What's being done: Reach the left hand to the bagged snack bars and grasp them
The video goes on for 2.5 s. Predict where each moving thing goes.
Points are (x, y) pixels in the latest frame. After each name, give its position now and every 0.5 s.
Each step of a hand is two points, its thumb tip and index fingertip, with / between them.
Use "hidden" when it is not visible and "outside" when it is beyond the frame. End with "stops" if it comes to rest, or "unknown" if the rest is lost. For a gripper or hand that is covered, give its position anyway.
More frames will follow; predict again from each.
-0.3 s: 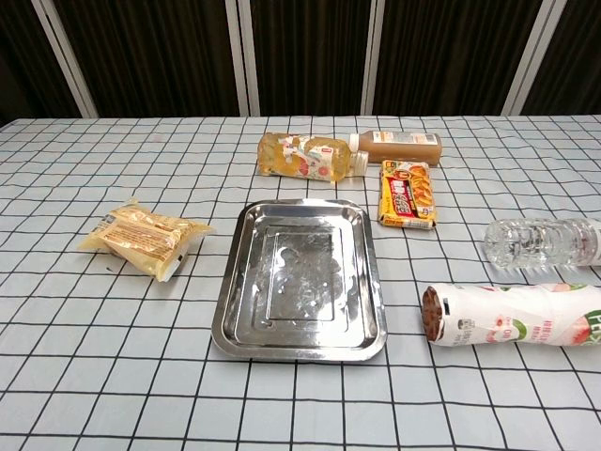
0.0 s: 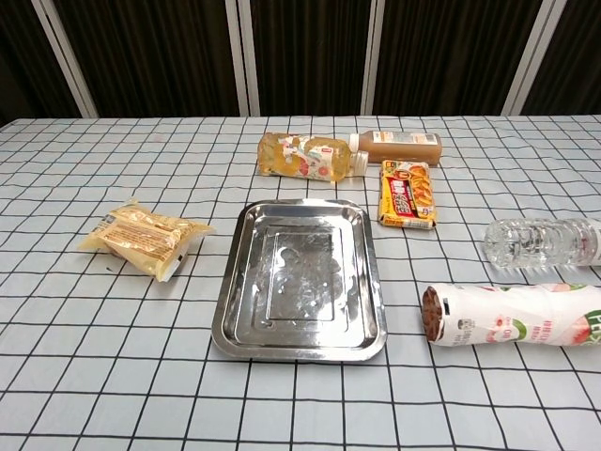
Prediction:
yellow bag of snack bars: (146, 241) (146, 241) (146, 241) (143, 238) (144, 223) (238, 164)
left robot hand: outside outside (104, 275)/(164, 182) (134, 266)/(180, 196) (147, 241)/(174, 188) (241, 182)/(269, 126)

